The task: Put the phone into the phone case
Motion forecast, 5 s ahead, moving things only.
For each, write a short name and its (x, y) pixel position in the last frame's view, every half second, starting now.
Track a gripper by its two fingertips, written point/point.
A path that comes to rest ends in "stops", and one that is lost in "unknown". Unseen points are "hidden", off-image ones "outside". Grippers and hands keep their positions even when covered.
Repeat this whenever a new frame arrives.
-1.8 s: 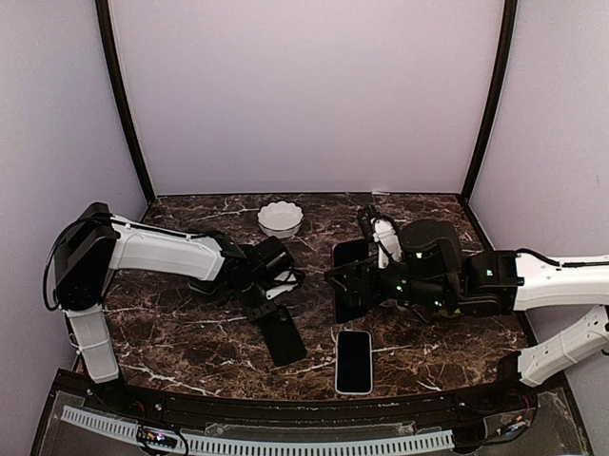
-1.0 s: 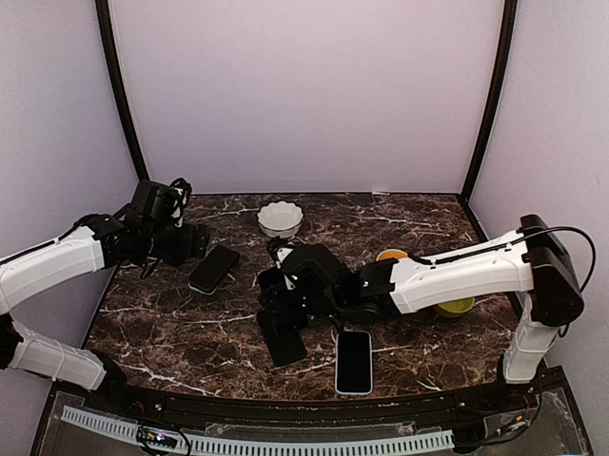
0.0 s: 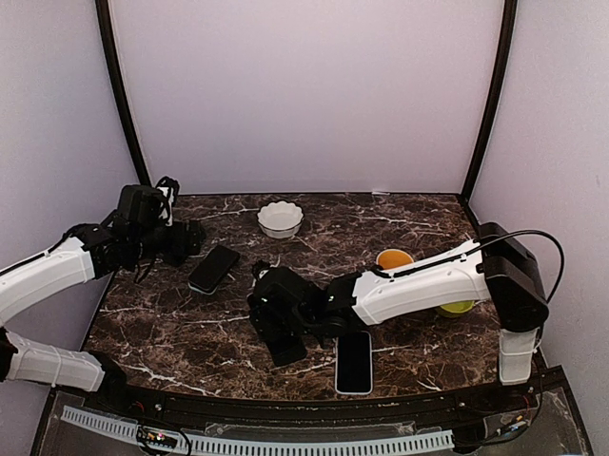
black phone with purple edge: (272, 320) (277, 326) (280, 331) (282, 333) (283, 335) (284, 337) (285, 338) stops
robot's left gripper: (165, 228)/(203, 231) (165, 229)/(203, 231) (165, 229)/(203, 231) (165, 229)/(203, 231) (166, 229)/(203, 231) (166, 229)/(203, 231) (166, 229)/(203, 231) (166, 229)/(204, 232) (169, 230)/(206, 234) (212, 250)/(234, 258) (242, 348)/(251, 358)
robot's right gripper: (253, 319)/(280, 306) (255, 324)/(283, 311) (257, 325)/(285, 313) (258, 325)/(287, 315) (259, 325)/(287, 316) (263, 334)/(289, 324) (263, 333)/(290, 323) (260, 335)/(297, 320) (265, 332)/(303, 316) (293, 331)/(316, 325) (306, 347)/(315, 345)

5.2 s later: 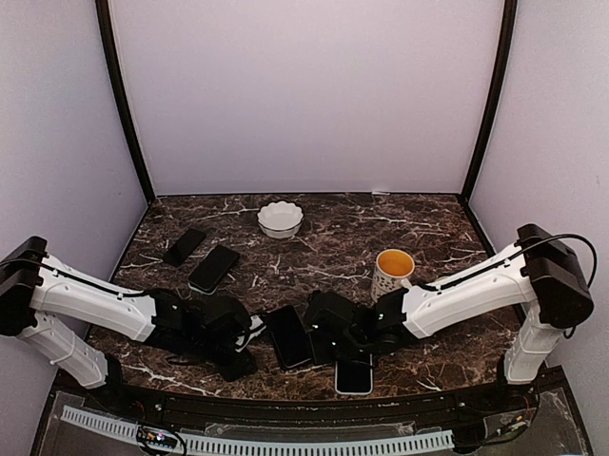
robot's left gripper: (247, 359)/(256, 369) (271, 360)/(277, 369) (273, 360)/(279, 369) (273, 360)/(278, 368) (272, 359)/(278, 367) (264, 351)/(271, 360) (237, 277)/(251, 286) (216, 219)/(248, 232) (210, 213)/(242, 227) stops
robot's right gripper: (309, 349)/(316, 347) (308, 350)/(311, 349) (308, 350)/(315, 348) (310, 352)/(319, 350) (310, 352)/(311, 352) (313, 349)/(313, 349) (280, 334)/(320, 323) (275, 343)/(315, 333) (271, 352)/(310, 341) (276, 353)/(308, 343) (277, 352)/(308, 341)

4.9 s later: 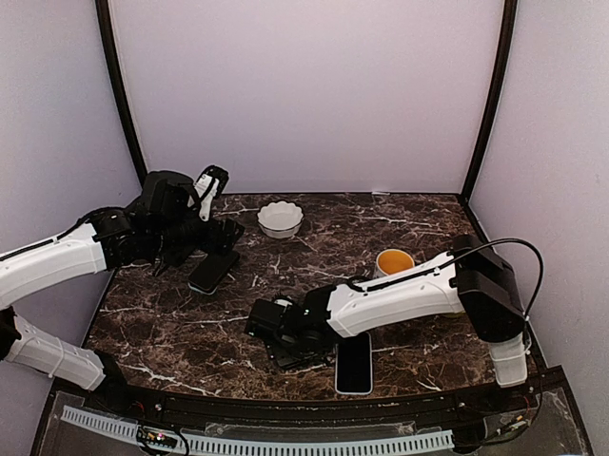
black phone with purple edge: (289, 336) (289, 336) (288, 320) (286, 276) (283, 257) (281, 258) (275, 264) (261, 280) (261, 289) (260, 273) (260, 273)
black phone case: (289, 338) (289, 338) (288, 321) (286, 277) (283, 258) (281, 259) (275, 265) (261, 281) (261, 289) (260, 273) (260, 273)
robot's left gripper: (211, 215)/(242, 229) (214, 218)/(245, 233) (230, 225)/(261, 243) (244, 214)/(262, 223) (261, 223)/(270, 225) (271, 227)/(272, 228) (260, 249)/(260, 253) (247, 266)/(245, 272) (248, 271)/(246, 277) (252, 261)/(247, 279) (254, 271)/(252, 277)
robot's right gripper: (277, 352)/(308, 342) (278, 352)/(309, 340) (283, 331)/(316, 320) (274, 276)/(312, 266) (264, 272)/(304, 258) (266, 270)/(306, 255) (294, 279)/(332, 244) (267, 293)/(278, 250) (265, 272)/(267, 268) (267, 257)/(269, 252) (267, 254)/(275, 233)

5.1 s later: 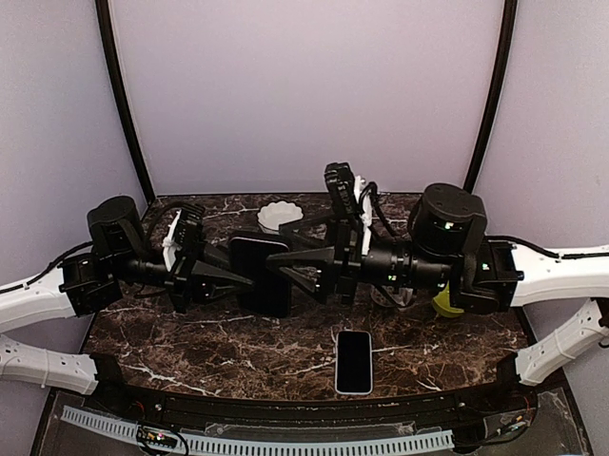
black phone with purple edge: (261, 274) (259, 270) (259, 269) (269, 278) (269, 279) (269, 281) (269, 282) (269, 279) (262, 266) (266, 257) (284, 279)
black phone case: (261, 274) (259, 270) (259, 269) (269, 278) (269, 279) (269, 281) (269, 282) (269, 279) (262, 266) (266, 257) (284, 280)
robot's left gripper: (254, 277)/(252, 282) (250, 271)/(248, 277) (252, 273)/(251, 279) (262, 282)/(262, 287) (264, 286)/(264, 291) (264, 290)/(264, 295) (260, 284)/(260, 290) (260, 285)/(260, 291) (257, 274)/(256, 279) (252, 261)/(251, 268) (222, 200)/(253, 227)
robot's right gripper: (268, 262)/(280, 232) (275, 294)/(276, 291) (273, 305)/(285, 275) (281, 266)/(292, 229) (259, 278)/(264, 253) (262, 268)/(262, 263) (280, 271)/(287, 243) (277, 262)/(277, 259) (272, 282)/(283, 248) (272, 278)/(273, 275) (290, 300)/(293, 299)

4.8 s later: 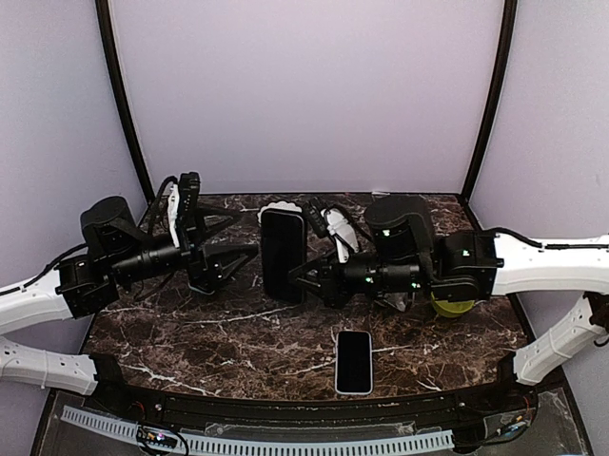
black phone with purple edge: (284, 256) (285, 330) (299, 346) (308, 350) stops
black phone case: (284, 256) (285, 331) (299, 346) (308, 351) stops
robot's left gripper: (239, 213)/(256, 248) (206, 197)/(242, 219) (204, 196)/(240, 217) (203, 195)/(239, 217) (202, 195)/(238, 216) (202, 195)/(238, 216) (207, 201)/(243, 221) (194, 222)/(229, 230) (197, 255)/(228, 263) (204, 260)/(227, 271) (201, 258)/(227, 272)
robot's right gripper: (290, 277)/(293, 275) (290, 344)/(294, 344) (302, 357)/(308, 357) (312, 361)/(327, 360) (301, 357)/(320, 351) (306, 379)/(324, 372) (308, 363)/(330, 355) (307, 335)/(349, 317) (316, 335)/(356, 317) (312, 338)/(351, 320) (311, 339)/(350, 321)

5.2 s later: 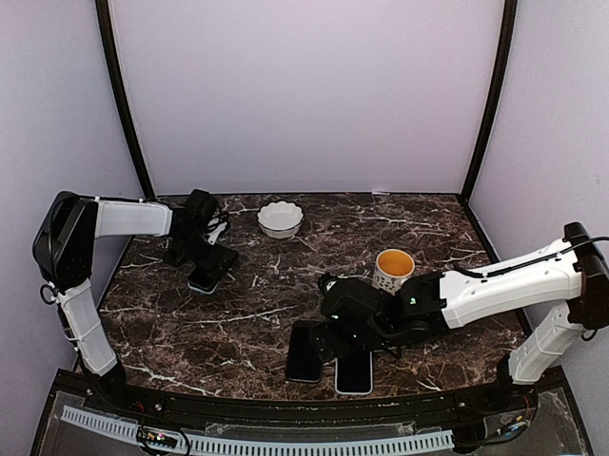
black phone with silver edge: (214, 267) (213, 268) (213, 269) (220, 270) (246, 280) (272, 290) (280, 294) (279, 322) (273, 329) (282, 323) (281, 351)
robot's left gripper: (197, 257)/(225, 271) (201, 261)/(223, 271) (203, 265)/(225, 275) (206, 258)/(230, 268) (234, 241)/(253, 264) (268, 268)/(276, 308) (271, 264)/(279, 305) (270, 315)/(279, 345) (271, 318)/(263, 350) (275, 308)/(285, 337) (271, 334)/(281, 370)
robot's right gripper: (311, 339)/(350, 321) (311, 341)/(350, 321) (313, 340)/(352, 320) (310, 335)/(349, 316) (299, 238)/(331, 235) (290, 253)/(319, 247) (294, 281)/(319, 273) (311, 282)/(334, 272) (317, 283)/(341, 272) (327, 276)/(355, 267) (314, 307)/(330, 300)

